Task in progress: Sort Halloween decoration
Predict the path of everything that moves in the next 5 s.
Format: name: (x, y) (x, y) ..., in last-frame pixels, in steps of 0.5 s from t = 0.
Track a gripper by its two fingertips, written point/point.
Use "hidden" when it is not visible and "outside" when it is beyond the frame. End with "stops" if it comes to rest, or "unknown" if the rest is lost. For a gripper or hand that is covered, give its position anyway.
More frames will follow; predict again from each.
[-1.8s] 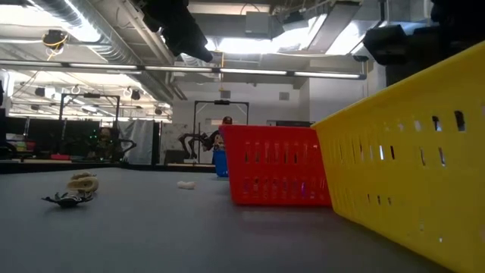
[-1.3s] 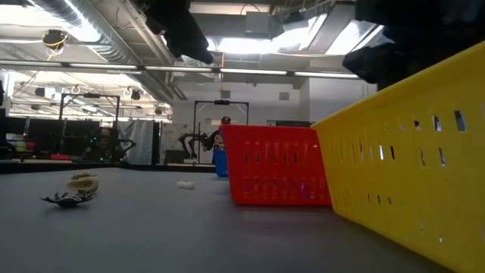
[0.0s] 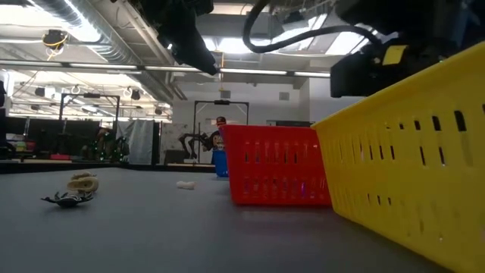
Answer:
robot's right gripper: (390, 198)/(367, 191) (391, 195)/(366, 192) (380, 193)/(361, 190) (378, 200)/(364, 197) (371, 199)/(368, 198) (370, 199)/(369, 199) (379, 182)/(379, 182) (387, 186)/(387, 186) (361, 143)/(361, 143) (299, 125)/(299, 125) (282, 119)/(282, 119)

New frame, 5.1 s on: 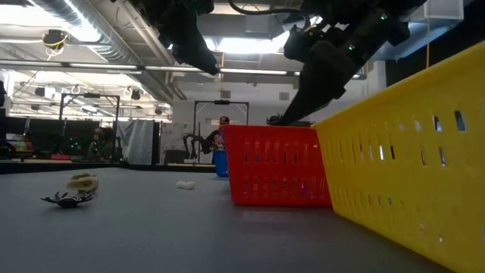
robot's left gripper: (216, 71)/(214, 63) (215, 72)/(213, 65) (213, 73)/(212, 65) (171, 102)/(173, 93) (112, 142)/(121, 135) (74, 160)/(85, 157) (81, 172)/(93, 168) (83, 179)/(95, 174) (73, 190)/(82, 188) (74, 191)/(78, 190) (80, 177)/(83, 176)

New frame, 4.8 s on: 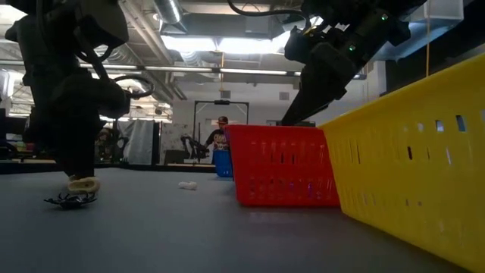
robot's left gripper: (77, 186)/(80, 185) (113, 152)/(116, 148) (212, 24)/(212, 16) outside outside outside outside (266, 24)/outside (154, 50)/(132, 15) (20, 103)/outside outside
robot's right gripper: (283, 120)/(283, 122) (283, 120)/(283, 122) (282, 118)/(282, 121) (282, 119)/(283, 121) (282, 102)/(283, 106) (283, 98)/(283, 103) (297, 84)/(296, 89) (309, 82)/(308, 87) stops

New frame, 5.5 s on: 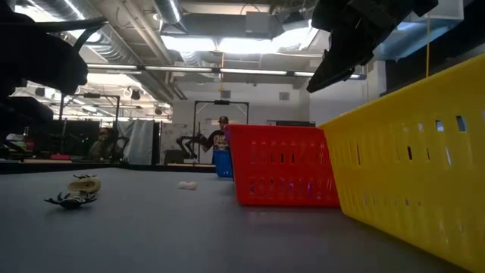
small white toy bone: hidden hidden hidden hidden hidden hidden hidden hidden (44, 161) (110, 159) (141, 159)
robot's left gripper: outside outside outside outside outside outside outside outside (25, 157)/(25, 157) (100, 156)/(100, 156) (134, 154)/(134, 154)

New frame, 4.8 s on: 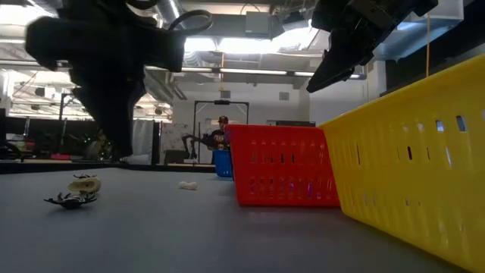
small white toy bone: (135, 159) (152, 159) (169, 159) (186, 157) (209, 153) (220, 150) (220, 167) (219, 176) stops
robot's left gripper: (124, 155)/(124, 155) (144, 155)/(144, 155) (162, 155)/(162, 155) (179, 154)/(179, 154) (204, 149)/(204, 149) (218, 144)/(218, 144) (217, 145)/(217, 145) (217, 149)/(218, 149) (215, 163)/(220, 164) (214, 175)/(220, 177) (216, 174)/(222, 176)

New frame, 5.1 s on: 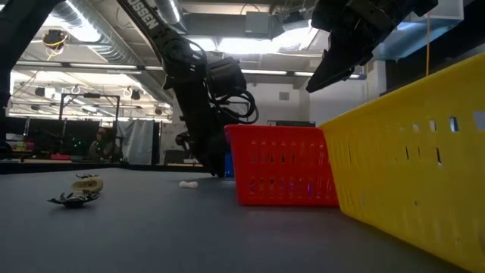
robot's left gripper: (216, 174)/(222, 176) (215, 176)/(218, 177) (216, 177)/(216, 177) (218, 177)/(218, 177) (223, 168)/(223, 168) (223, 155)/(223, 155) (235, 130)/(235, 130) (239, 131)/(241, 130) (210, 149)/(211, 142) (204, 147)/(194, 144) (196, 169)/(181, 171)

